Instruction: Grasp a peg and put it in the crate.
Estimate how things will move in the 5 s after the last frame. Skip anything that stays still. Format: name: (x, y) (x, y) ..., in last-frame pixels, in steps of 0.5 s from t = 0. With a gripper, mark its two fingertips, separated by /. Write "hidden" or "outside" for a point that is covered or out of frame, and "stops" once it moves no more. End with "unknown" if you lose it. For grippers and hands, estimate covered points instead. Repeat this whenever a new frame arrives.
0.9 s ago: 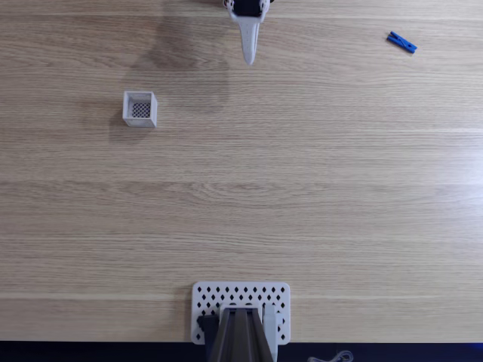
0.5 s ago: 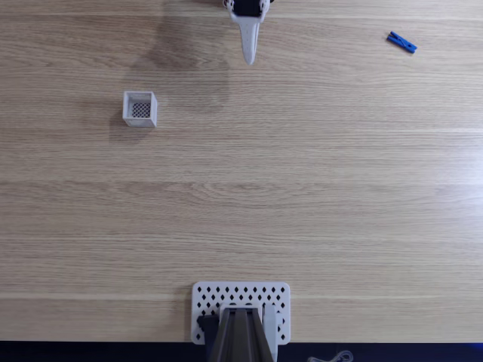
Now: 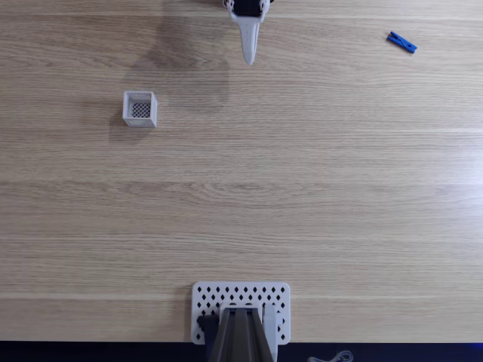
blue clothes peg: (402, 42) (402, 42) (402, 42) (402, 42) (402, 42) (402, 42) (402, 42) (402, 42) (396, 53) (365, 71) (250, 96)
gripper: (253, 59)/(253, 59) (252, 59)/(252, 59) (273, 96)/(273, 96) (369, 47)/(369, 47) (377, 4)/(377, 4) (388, 14)/(392, 7) (389, 35)/(398, 21) (395, 46)/(403, 33) (397, 46)/(399, 43) (368, 71)/(372, 69) (238, 92)/(242, 92)

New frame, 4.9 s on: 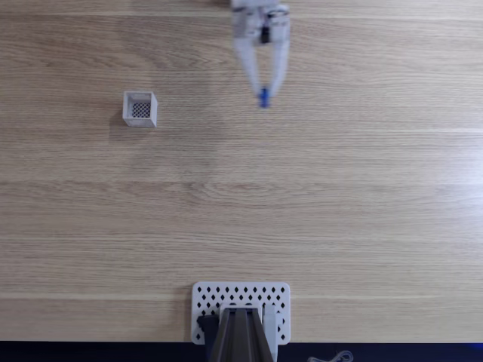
blue clothes peg: (264, 97) (195, 93) (137, 94) (129, 110) (120, 108) (130, 109) (141, 109) stops
gripper: (262, 93)/(266, 93) (176, 82)/(180, 83) (143, 93)/(146, 95) (136, 110)/(138, 112) (125, 105)/(127, 107) (124, 106)/(133, 113) (159, 102)/(159, 102) (238, 85)/(238, 85) (255, 68)/(255, 68) (253, 61)/(253, 61) (253, 59)/(253, 59)

